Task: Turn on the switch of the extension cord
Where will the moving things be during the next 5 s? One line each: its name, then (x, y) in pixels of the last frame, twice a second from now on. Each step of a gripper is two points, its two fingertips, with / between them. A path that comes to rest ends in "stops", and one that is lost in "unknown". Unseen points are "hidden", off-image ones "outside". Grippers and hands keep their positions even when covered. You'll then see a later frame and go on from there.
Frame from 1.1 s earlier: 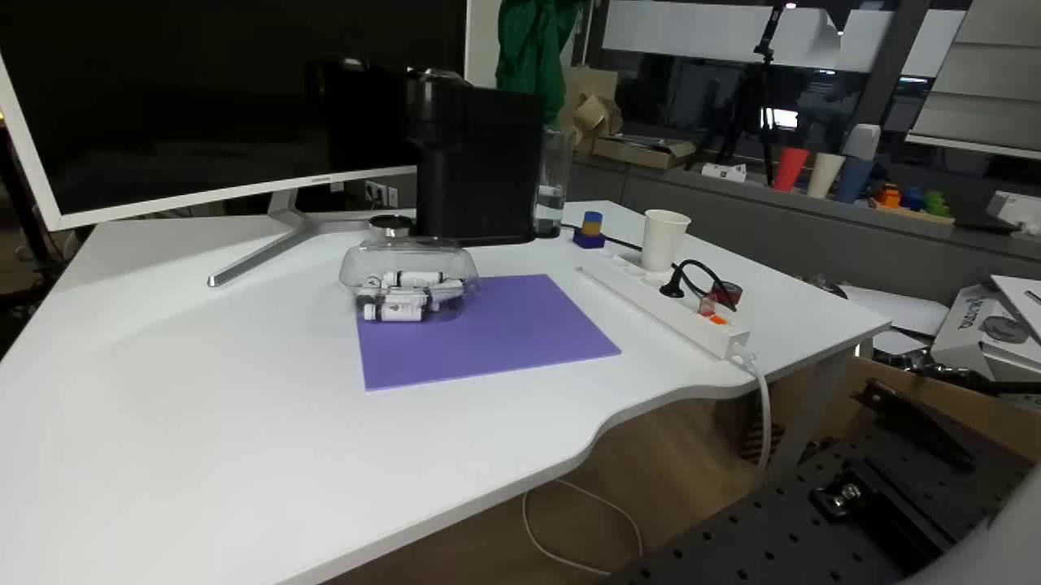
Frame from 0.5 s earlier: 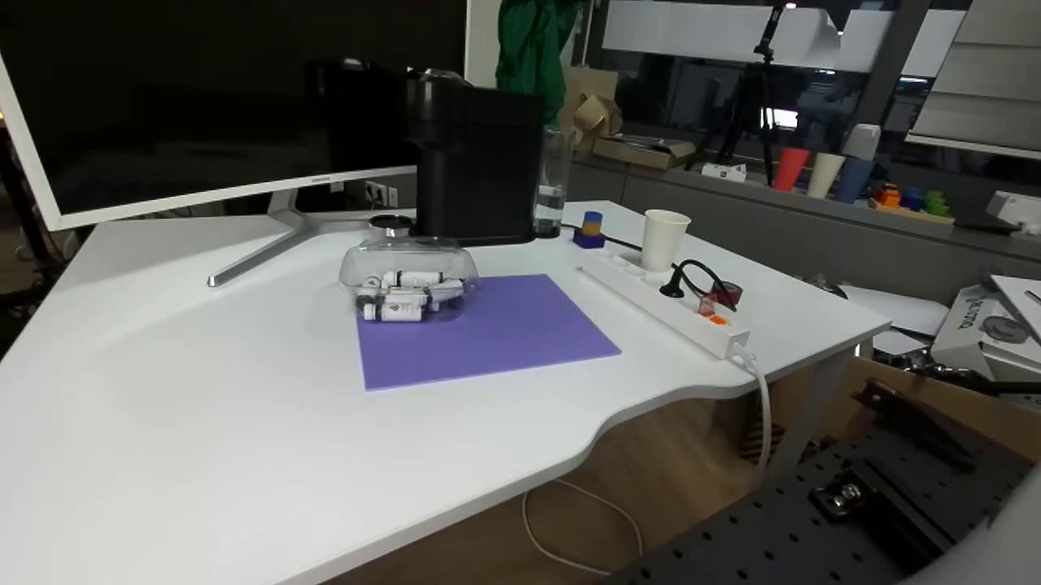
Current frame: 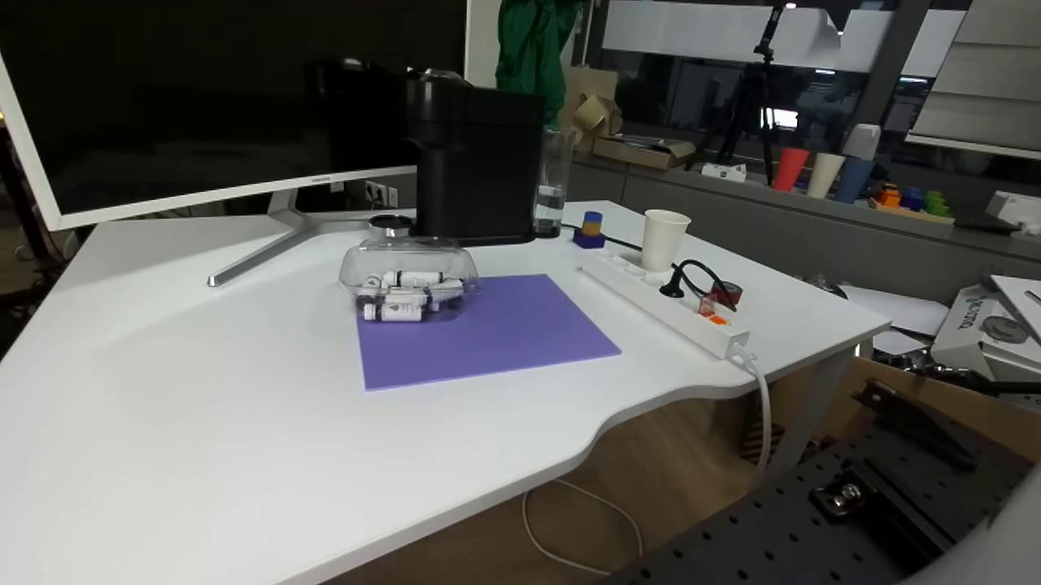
gripper: outside (764, 93)/(709, 99) (767, 207)/(741, 210) (770, 258)/(770, 258) (760, 264)/(759, 264) (739, 287)/(739, 287) (723, 300)/(723, 301) (712, 312)/(711, 312) (712, 311)/(712, 311) (718, 308)/(717, 308) (724, 307)/(724, 307)

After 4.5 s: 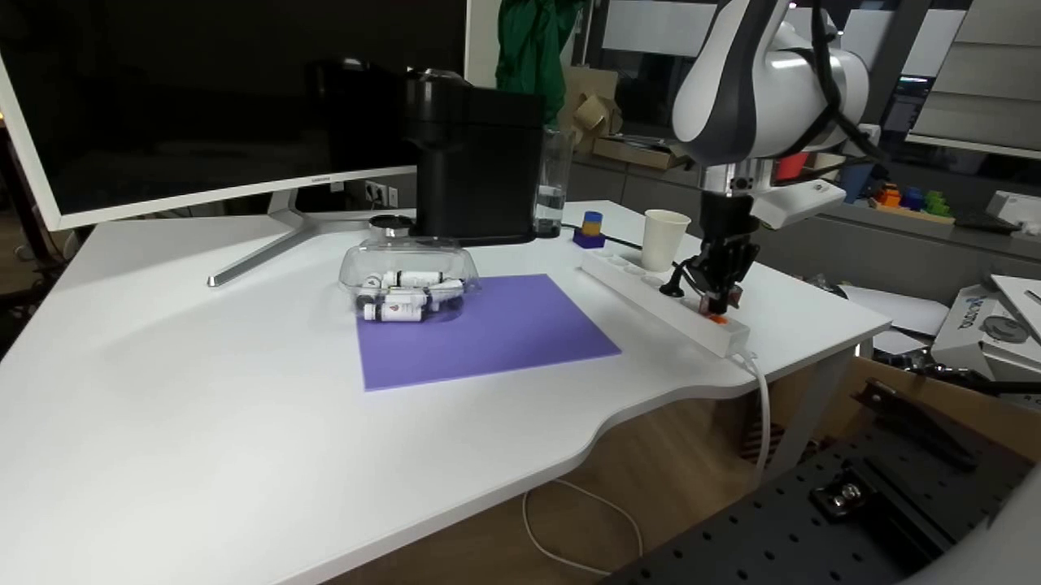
white power strip with orange switch: (662, 302) (662, 302) (662, 302) (663, 303) (664, 303) (665, 304) (674, 307) (684, 310) (691, 313) (679, 308) (677, 307)
gripper: (717, 308)/(717, 308) (724, 307)/(724, 307) (725, 306)/(725, 307) (724, 317)/(724, 317) (714, 314)/(714, 314) (715, 314)/(715, 315) (732, 320)/(731, 320) (746, 323)/(745, 323) (757, 328)/(757, 328) (730, 288)/(730, 288) (722, 198)/(715, 200)

